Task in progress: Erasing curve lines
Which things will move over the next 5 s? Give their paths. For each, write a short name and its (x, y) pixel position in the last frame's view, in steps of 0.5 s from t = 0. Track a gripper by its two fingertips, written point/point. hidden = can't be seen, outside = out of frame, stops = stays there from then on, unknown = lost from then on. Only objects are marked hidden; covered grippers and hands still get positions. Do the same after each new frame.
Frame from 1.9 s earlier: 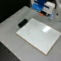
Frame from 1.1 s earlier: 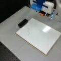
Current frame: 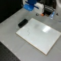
gripper: (30, 11)/(37, 15) (25, 13)/(31, 16) (21, 13)/(27, 16) (21, 14)/(27, 17) (20, 17)/(26, 19) (20, 17)/(26, 20) (21, 18)/(26, 21) (21, 18)/(26, 21) (20, 19)/(25, 22) (20, 20)/(25, 23) (21, 20)/(26, 23)

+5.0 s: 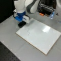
black whiteboard eraser: (23, 23) (23, 23) (23, 23) (23, 23) (23, 23) (23, 22) (23, 20) (23, 20) (25, 22) (26, 24) (26, 25)
gripper: (21, 20)/(26, 23) (22, 21)/(27, 24) (22, 22)/(27, 25) (22, 22)/(26, 24) (22, 22)/(25, 24) (22, 19)/(25, 20) (22, 18)/(25, 20) (24, 19)/(25, 21) (25, 21)/(27, 23) (26, 22)/(27, 25) (26, 24)/(28, 26)

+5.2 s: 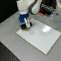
black whiteboard eraser: (26, 26) (27, 25) (27, 25) (27, 26) (27, 27) (28, 29) (29, 30) (30, 32) (31, 33) (32, 34) (33, 35)
gripper: (27, 24)/(28, 27) (27, 25)/(28, 27) (27, 24)/(29, 26) (28, 25)/(29, 28) (28, 26)/(29, 28) (28, 27)/(30, 30) (29, 29)/(31, 31) (30, 31)/(32, 33) (31, 32)/(33, 34) (33, 33)/(34, 35) (33, 33)/(35, 36)

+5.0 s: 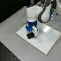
black whiteboard eraser: (33, 35) (32, 34) (30, 32) (28, 32) (28, 34) (27, 35) (27, 34) (25, 31) (24, 29) (23, 28) (22, 26)
gripper: (33, 33)/(35, 36) (32, 33)/(34, 35) (30, 30)/(31, 33) (29, 31)/(30, 33) (27, 34)/(29, 37) (27, 34)/(29, 37) (27, 32)/(29, 35) (26, 30)/(27, 33) (24, 28)/(26, 30) (23, 27)/(25, 29) (21, 24)/(24, 26)

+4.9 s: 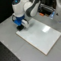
black whiteboard eraser: (22, 26) (22, 25) (22, 25) (22, 24) (22, 24) (24, 23) (24, 22) (24, 24) stops
gripper: (21, 25)/(24, 27) (22, 23)/(25, 25) (22, 23)/(25, 25) (21, 23)/(25, 24) (21, 22)/(25, 24) (23, 21)/(26, 22) (23, 21)/(27, 22) (23, 23)/(26, 25) (23, 23)/(26, 25) (23, 23)/(26, 24) (23, 23)/(28, 25)

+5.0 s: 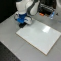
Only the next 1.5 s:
gripper: (23, 23)/(28, 25) (22, 21)/(28, 24) (23, 18)/(28, 21) (28, 18)/(33, 21)

